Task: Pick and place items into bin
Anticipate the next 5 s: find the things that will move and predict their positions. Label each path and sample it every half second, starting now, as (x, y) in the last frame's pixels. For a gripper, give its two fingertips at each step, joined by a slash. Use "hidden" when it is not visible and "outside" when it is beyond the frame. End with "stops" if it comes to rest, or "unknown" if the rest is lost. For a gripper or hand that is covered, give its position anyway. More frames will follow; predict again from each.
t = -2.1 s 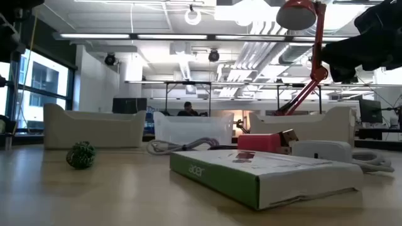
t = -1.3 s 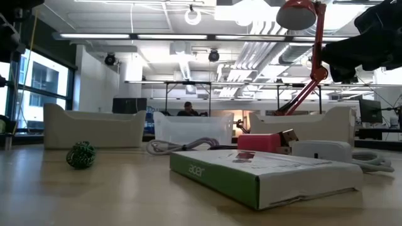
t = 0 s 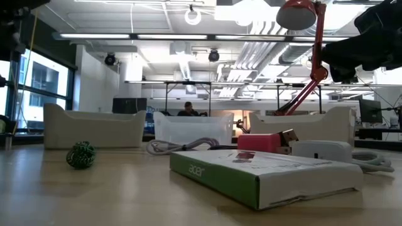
left gripper: outside outside outside outside outside outside outside outside (67, 50)/(107, 53) (56, 127)/(101, 119) (69, 149)/(109, 141)
right gripper: (319, 55)/(322, 52) (318, 51)/(323, 46) (318, 30)/(328, 18) (326, 2)/(342, 0) outside outside outside outside outside outside outside

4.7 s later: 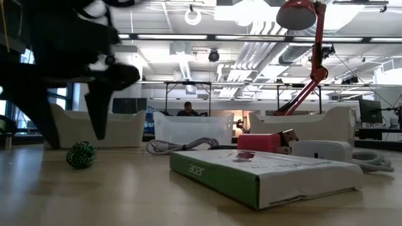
green braided cable: (81, 155) (90, 154) (90, 154) (120, 122) (150, 90) (174, 73) (188, 77) (191, 91) (195, 105) (194, 121) (192, 137)
left gripper: (57, 149)/(101, 140) (77, 149)/(115, 142) (71, 161)/(111, 154) (104, 128)/(132, 123) (137, 95)/(152, 92) (165, 76)/(171, 75) (183, 79)/(188, 77) (187, 93)/(192, 91) (192, 107)/(195, 105) (198, 90)/(202, 89) (205, 74)/(208, 73)

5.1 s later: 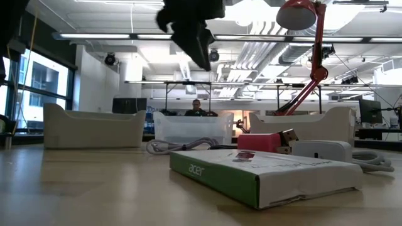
lavender coiled cable: (182, 147) (182, 147) (182, 147) (182, 147) (185, 146) (187, 127) (189, 108) (193, 107) (196, 131) (196, 136) (196, 136)
left gripper: (207, 71)/(210, 70) (188, 108)/(195, 105) (175, 137)/(183, 132) (174, 156)/(181, 151) (178, 154)/(182, 151) (181, 133)/(185, 131) (184, 112)/(187, 110) (189, 109)/(192, 108) (194, 107)/(196, 105) (190, 56)/(199, 59) (168, 23)/(182, 26)
right gripper: outside outside outside outside outside outside outside outside outside (316, 30)/(322, 29) (314, 65)/(327, 71)

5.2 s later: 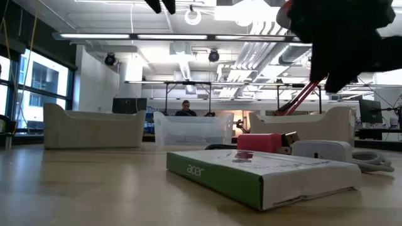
white coiled cable: (359, 161) (359, 161) (359, 161) (362, 159) (364, 159) (356, 150) (338, 129) (265, 52) (243, 53) (219, 78) (206, 106)
right gripper: (313, 82)/(330, 92) (332, 126)/(352, 129) (329, 157)/(344, 161) (329, 160)/(344, 163) (334, 161)/(342, 163) (329, 153)/(336, 155) (315, 134)/(321, 136) (256, 53)/(259, 55) (237, 53)/(240, 55) (213, 76)/(216, 78) (202, 101)/(205, 103)

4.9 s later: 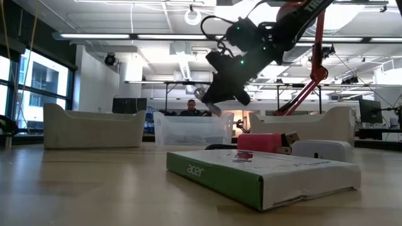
white coiled cable: (207, 102) (202, 122) (197, 133) stops
black USB cable: (249, 146) (249, 146) (249, 146) (249, 146) (249, 146) (249, 146) (250, 147) (246, 130) (239, 104) (222, 82) (212, 88)
right gripper: (202, 100)/(205, 102) (202, 103)/(208, 106) (198, 75)/(204, 81) (207, 88)/(213, 95) (218, 113)/(226, 118) (229, 137)/(239, 141) (233, 150)/(244, 154) (230, 133)/(239, 135) (225, 105)/(231, 107) (211, 79)/(215, 81) (202, 84)/(205, 86)

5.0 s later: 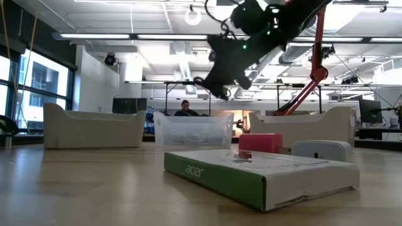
black USB cable: (212, 88) (210, 100) (206, 130) (205, 137) stops
right gripper: (202, 84)/(205, 86) (200, 97)/(204, 99) (196, 86)/(202, 91) (231, 71)/(238, 72) (271, 51)/(281, 56) (296, 51)/(302, 55) (315, 109)/(322, 113) (306, 113)/(325, 109) (301, 117)/(334, 115) (300, 133)/(344, 138) (300, 147)/(350, 153)

